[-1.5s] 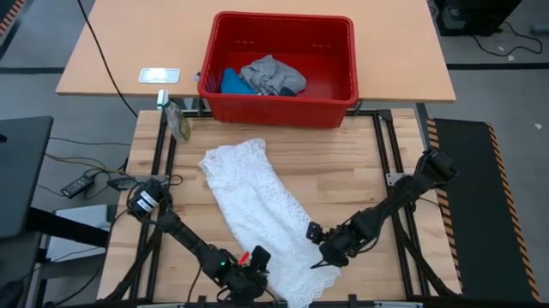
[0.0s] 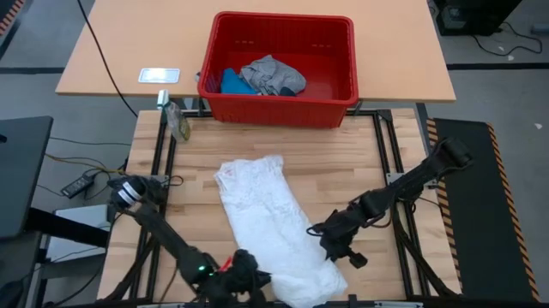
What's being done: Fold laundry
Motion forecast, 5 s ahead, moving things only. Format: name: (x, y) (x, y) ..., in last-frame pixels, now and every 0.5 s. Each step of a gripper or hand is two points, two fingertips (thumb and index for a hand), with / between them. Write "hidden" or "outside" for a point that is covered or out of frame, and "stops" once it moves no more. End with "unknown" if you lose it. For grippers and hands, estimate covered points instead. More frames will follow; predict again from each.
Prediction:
white lace garment: (276, 231) (267, 217) (258, 202) (245, 193) (245, 193) (245, 193) (245, 193) (248, 197) (256, 202) (266, 206) (276, 210)
robot's left gripper: (274, 276)/(274, 276) (273, 249)/(273, 249) (236, 209)/(236, 209) (215, 198)/(219, 199) (220, 189)/(227, 193) (218, 224)/(224, 232) (221, 233)/(225, 241) (224, 232)/(226, 237) (238, 258)/(238, 258) (239, 215)/(239, 215) (257, 181)/(258, 183)
robot's right gripper: (327, 266)/(327, 266) (308, 236)/(308, 236) (288, 202)/(288, 201) (279, 184)/(280, 181) (282, 192)/(277, 180) (285, 225)/(280, 211) (280, 232)/(276, 218) (280, 230)/(279, 224) (293, 246)/(293, 245) (301, 211)/(301, 211) (312, 202)/(313, 201)

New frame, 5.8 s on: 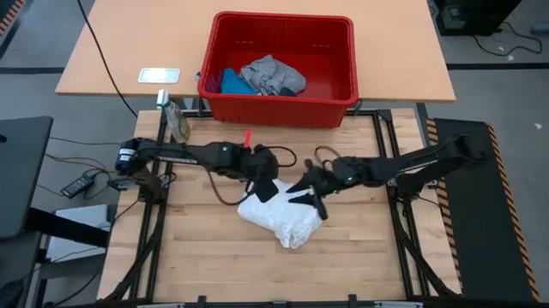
white lace garment: (280, 211) (286, 216) (305, 226) (336, 228) stops
gray garment: (273, 77) (273, 77) (273, 77) (273, 77) (273, 77) (273, 77) (273, 75) (273, 74) (274, 75) (274, 77) (279, 91)
hand on the left: outside outside outside outside outside outside outside outside (255, 297)/(244, 288) (250, 293)/(239, 281) (240, 289)/(229, 274)
hand on the right: outside outside outside outside outside outside outside (314, 260)/(325, 251) (312, 253)/(325, 243) (317, 242)/(327, 233) (319, 239)/(331, 229)
robot's left gripper: (262, 168)/(268, 178) (257, 169)/(265, 178) (243, 183)/(252, 190) (276, 183)/(284, 192) (275, 155)/(283, 163) (259, 89)/(265, 94) (262, 99)/(267, 105) (268, 107)/(272, 112) (269, 95)/(274, 100) (268, 85)/(273, 89) (256, 67)/(260, 72)
robot's right gripper: (287, 200)/(286, 192) (270, 214)/(269, 207) (298, 236)/(298, 235) (327, 232)/(327, 231) (319, 222)/(318, 220) (287, 153)/(287, 151) (289, 77)/(290, 76) (289, 68)/(291, 67) (288, 76)/(297, 70) (291, 84)/(295, 81) (297, 40)/(297, 39)

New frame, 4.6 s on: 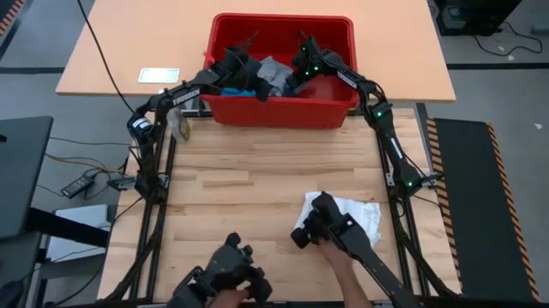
gray garment: (274, 78) (279, 99) (281, 139) (283, 180) (284, 207) (283, 211) (282, 211) (276, 211) (270, 211) (265, 211) (261, 207)
robot's left gripper: (267, 81)/(271, 85) (255, 63)/(258, 68) (240, 55)/(242, 64) (229, 77)/(228, 87) (236, 135)/(240, 141) (265, 169)/(267, 182) (281, 187)/(278, 206) (278, 199)/(278, 200) (261, 196)/(260, 197) (255, 204)/(254, 205) (252, 199)/(251, 200)
robot's right gripper: (292, 80)/(294, 79) (297, 31)/(298, 31) (294, 42)/(294, 41) (289, 136)/(288, 135) (282, 189)/(281, 188) (280, 201)/(279, 199) (280, 198)/(278, 195) (281, 190)/(279, 178) (295, 189)/(300, 175) (274, 212)/(277, 202) (280, 208)/(280, 203)

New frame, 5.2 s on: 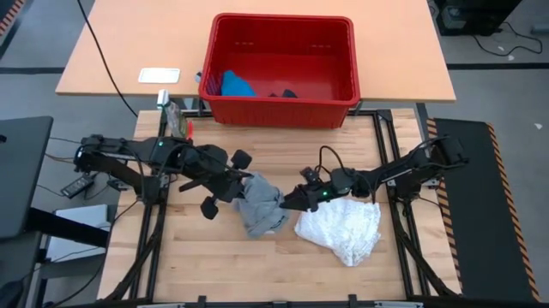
gray garment: (261, 205) (260, 195) (265, 169) (265, 169) (262, 191) (258, 206) (252, 196) (250, 192) (250, 192) (255, 198) (261, 206)
robot's left gripper: (252, 196)/(251, 197) (257, 178)/(256, 180) (254, 152)/(253, 154) (252, 96)/(252, 98) (245, 193)/(245, 194) (247, 209)/(247, 210) (231, 175)/(235, 179) (221, 167)/(232, 175) (229, 175)/(243, 182) (243, 189)/(249, 194) (255, 196)/(256, 196)
robot's right gripper: (280, 204)/(278, 201) (275, 201)/(273, 197) (285, 161)/(285, 161) (292, 118)/(292, 117) (282, 200)/(283, 200) (278, 207)/(278, 207) (269, 177)/(276, 171) (264, 180)/(276, 174) (263, 188)/(276, 183) (253, 195)/(265, 192) (260, 203)/(262, 202)

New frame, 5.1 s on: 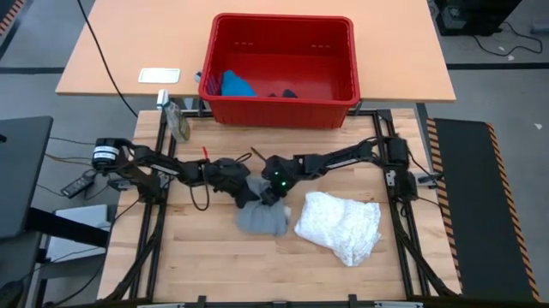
gray garment: (262, 208) (304, 200) (340, 199) (346, 214) (340, 224) stops
robot's left gripper: (260, 198)/(260, 199) (297, 180)/(297, 182) (342, 192)/(343, 193) (337, 209)/(337, 211) (322, 207)/(325, 213) (335, 195)/(337, 207) (330, 210)/(333, 221) (322, 200)/(327, 211) (322, 159)/(326, 170) (286, 91)/(293, 99) (258, 63)/(265, 69)
robot's right gripper: (263, 204)/(265, 203) (303, 190)/(304, 189) (351, 196)/(353, 195) (347, 219)/(349, 218) (346, 226)/(352, 225) (349, 220)/(357, 216) (350, 207)/(358, 203) (363, 211)/(369, 207) (340, 188)/(345, 181) (320, 121)/(325, 117) (309, 89)/(313, 90)

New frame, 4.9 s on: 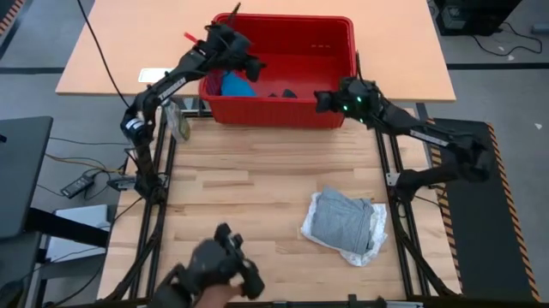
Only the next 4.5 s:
blue cloth: (236, 86) (236, 86) (236, 86) (236, 86) (236, 86) (237, 88) (237, 91) (243, 85) (260, 64) (276, 65)
hand on the left: (241, 289)/(230, 272) (241, 278)/(230, 261) (244, 284)/(233, 267) (245, 292)/(235, 276) (242, 292)/(233, 277) (235, 283)/(228, 270) (234, 276)/(226, 265) (235, 273)/(226, 262) (230, 273)/(221, 262) outside
hand on the right: outside (335, 297)/(350, 287) (329, 267)/(345, 257) (326, 265)/(341, 256) outside outside (323, 277)/(335, 267) (324, 281)/(337, 270) (329, 279)/(341, 269) outside
robot's left gripper: (260, 60)/(267, 66) (260, 76)/(266, 81) (265, 82)/(271, 87) (265, 75)/(271, 80) (255, 96)/(262, 102) (243, 94)/(252, 99) (232, 102)/(242, 106) (248, 99)/(248, 99) (253, 55)/(253, 55) (268, 71)/(268, 71)
robot's right gripper: (314, 94)/(318, 93) (309, 77)/(312, 78) (302, 53)/(306, 53) (299, 83)/(302, 81) (304, 71)/(308, 70) (296, 103)/(300, 102) (296, 102)/(299, 101) (294, 104)/(297, 103) (303, 77)/(307, 76) (316, 70)/(320, 68)

